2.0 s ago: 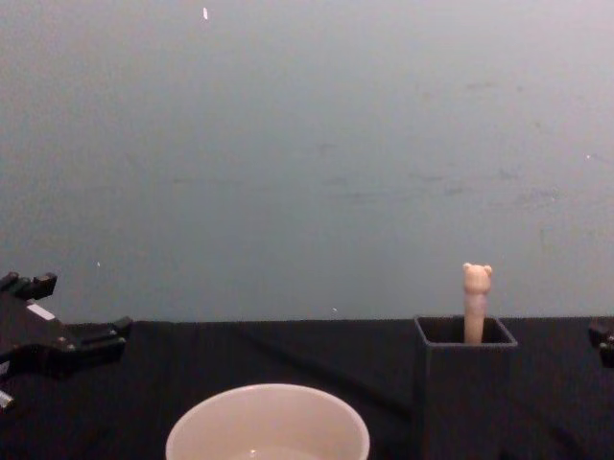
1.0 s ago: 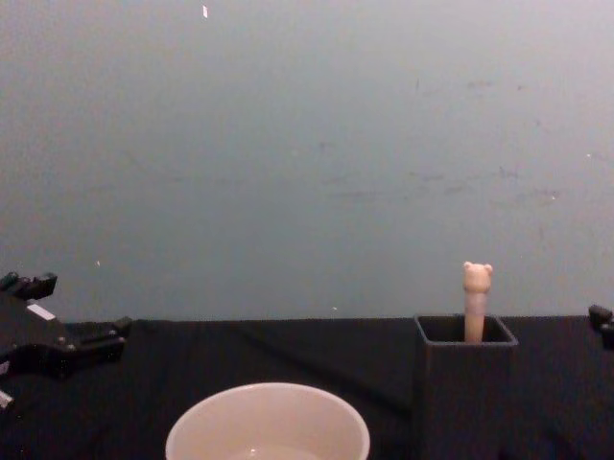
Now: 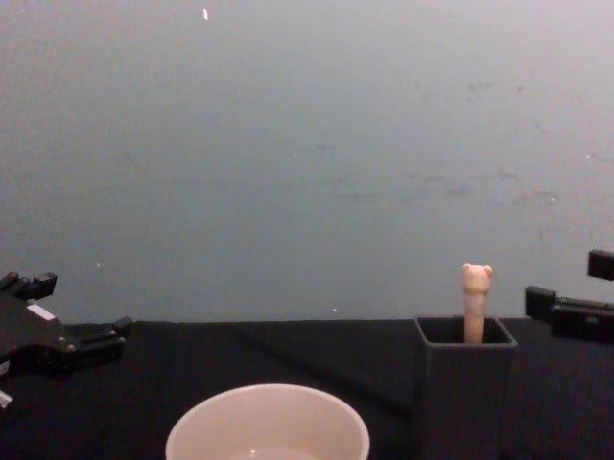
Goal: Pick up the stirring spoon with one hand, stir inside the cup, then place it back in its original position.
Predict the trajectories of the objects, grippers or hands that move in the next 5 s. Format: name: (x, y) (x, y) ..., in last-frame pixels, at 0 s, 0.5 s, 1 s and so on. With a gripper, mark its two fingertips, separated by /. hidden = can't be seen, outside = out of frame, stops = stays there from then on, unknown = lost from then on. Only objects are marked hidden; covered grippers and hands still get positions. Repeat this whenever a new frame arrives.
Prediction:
spoon with bear-shaped handle: (472, 364) (472, 364) (472, 364) (472, 364) (472, 364) (472, 364) (476, 363) (479, 361) (481, 337) (483, 307) (477, 261)
robot's right gripper: (532, 300)/(593, 263) (482, 299)/(540, 271) (460, 294)/(516, 271) (454, 297)/(509, 276) (453, 298)/(507, 277) (455, 296)/(505, 277) (467, 290)/(493, 280) (477, 288)/(489, 283) (477, 286)/(489, 281) (490, 242)/(502, 239) (492, 174)/(504, 174)

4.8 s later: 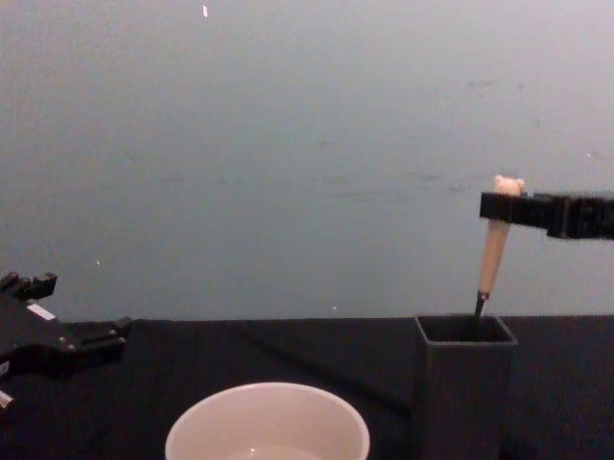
spoon with bear-shaped handle: (484, 289) (468, 218) (419, 205) (359, 269) (325, 333) (303, 379) (281, 406) (260, 402) (239, 399) (296, 375) (325, 398)
robot's right gripper: (490, 206)/(503, 205) (490, 126)/(503, 127) (440, 100)/(453, 103) (357, 164)/(371, 163) (324, 248)/(338, 242) (297, 299)/(311, 289) (255, 329)/(270, 318) (218, 345)/(235, 333) (215, 317)/(231, 307) (275, 294)/(289, 286) (319, 313)/(332, 304)

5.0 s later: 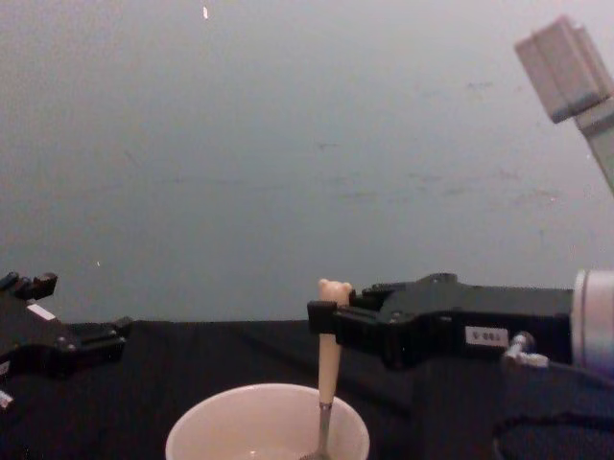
spoon with bear-shaped handle: (325, 398) (283, 422) (246, 401) (261, 382) (280, 390) (296, 405) (286, 412) (258, 414) (270, 407) (310, 394) (307, 404)
robot's right gripper: (319, 313)/(332, 304) (283, 338)/(297, 327) (235, 307)/(250, 298) (247, 302)/(262, 294) (288, 298)/(302, 290) (309, 324)/(322, 315) (281, 336)/(295, 325) (237, 341)/(253, 330) (261, 310)/(276, 302) (311, 299)/(324, 291) (311, 314)/(324, 304)

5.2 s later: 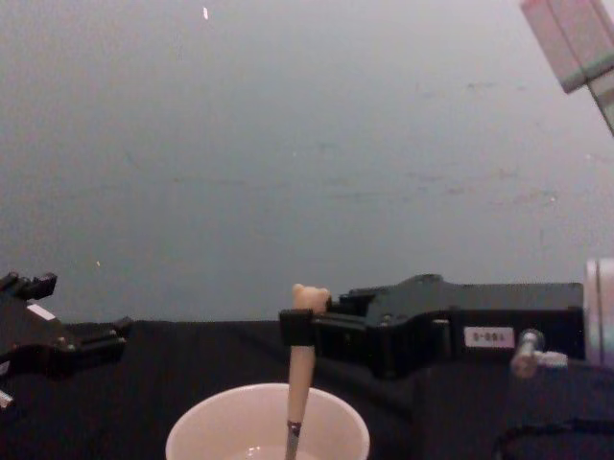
spoon with bear-shaped handle: (295, 415) (255, 400) (276, 374) (289, 378) (301, 383) (312, 358) (321, 314) (355, 243) (408, 195) (453, 206) (494, 230)
robot's right gripper: (292, 324)/(306, 314) (247, 314)/(262, 304) (265, 293)/(279, 285) (305, 306)/(318, 297) (300, 297)/(313, 289) (299, 293)/(313, 285) (318, 233)/(332, 229) (362, 156)/(376, 156) (422, 105)/(435, 107) (491, 90)/(503, 93) (510, 146)/(522, 147)

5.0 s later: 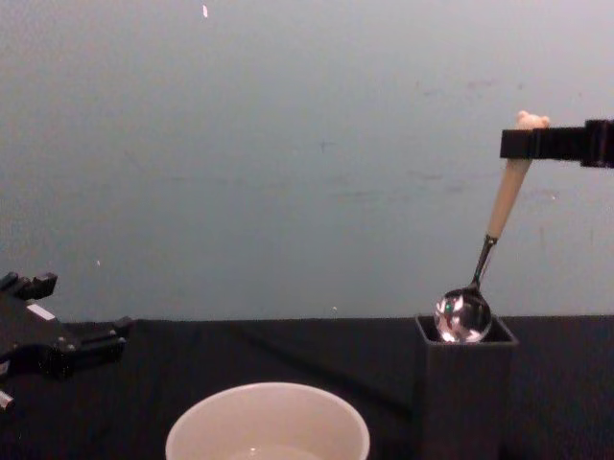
spoon with bear-shaped handle: (494, 230) (490, 273) (487, 314) (487, 346) (485, 359) (485, 360) (483, 366) stops
robot's right gripper: (510, 146)/(522, 147) (501, 190)/(513, 188) (490, 236)/(502, 234) (487, 269)/(500, 266) (484, 286)/(497, 282) (485, 287)/(497, 283) (478, 287)/(499, 280) (464, 290)/(510, 275) (476, 218)/(541, 205) (527, 217)/(605, 198) (539, 327)/(612, 300)

